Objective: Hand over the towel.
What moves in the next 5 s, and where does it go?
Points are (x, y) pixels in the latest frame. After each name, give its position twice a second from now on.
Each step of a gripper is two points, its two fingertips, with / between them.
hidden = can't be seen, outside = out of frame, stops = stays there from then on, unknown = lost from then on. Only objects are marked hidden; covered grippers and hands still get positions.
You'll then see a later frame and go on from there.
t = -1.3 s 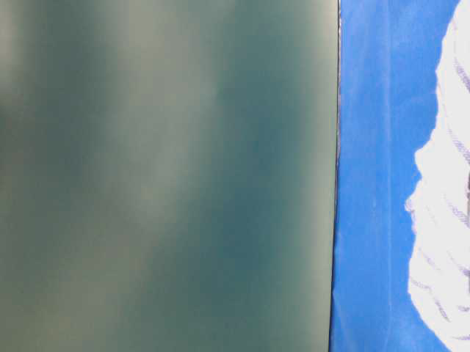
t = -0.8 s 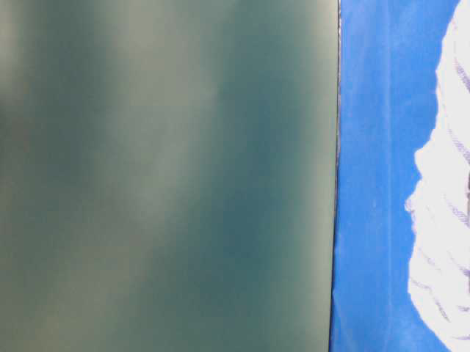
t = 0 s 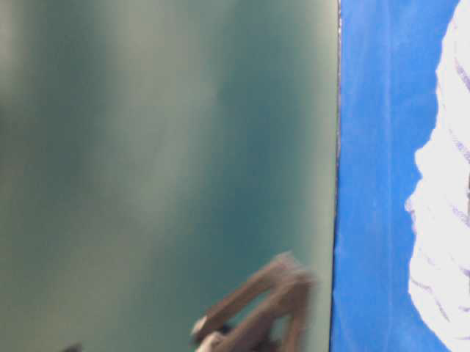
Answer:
white towel with blue stripes: (449, 198) (450, 191) (451, 184) (343, 217) (176, 238) (182, 244) (188, 250) (188, 264) (181, 289) (187, 289) (156, 182)
left gripper: (288, 257)/(311, 277) (368, 256)/(392, 273) (446, 255)/(469, 267) (257, 238)/(264, 247) (68, 287)/(79, 295) (68, 287)/(79, 295) (68, 287)/(79, 295) (69, 287)/(80, 294) (72, 285)/(83, 292) (71, 283)/(84, 289) (67, 289)/(78, 294)
right gripper: outside outside outside outside outside outside outside (127, 251)/(138, 235) (146, 276)/(141, 260) (155, 269)/(147, 255) (119, 146)/(126, 139)

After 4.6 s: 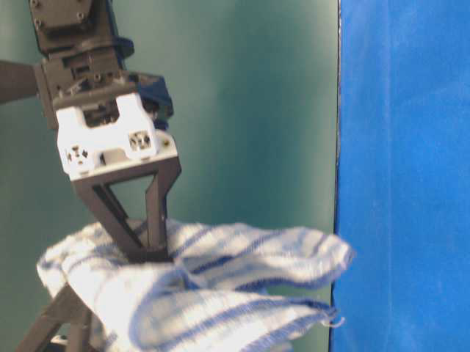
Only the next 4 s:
white towel with blue stripes: (187, 287) (151, 163) (140, 85) (291, 150) (415, 177) (417, 180) (415, 185) (414, 189) (413, 192)
left gripper: (70, 283)/(84, 289) (66, 290)/(76, 296) (60, 314)/(71, 317) (61, 314)/(71, 318) (62, 313)/(72, 317) (64, 314)/(74, 318) (65, 323)/(76, 327) (67, 333)/(77, 336) (69, 341)/(79, 344)
right gripper: (156, 265)/(148, 253) (112, 123)/(122, 118) (94, 19)/(107, 15) (250, 115)/(261, 107) (422, 149)/(428, 137) (406, 148)/(414, 134) (303, 111)/(311, 101) (199, 74)/(208, 67) (115, 44)/(124, 40)

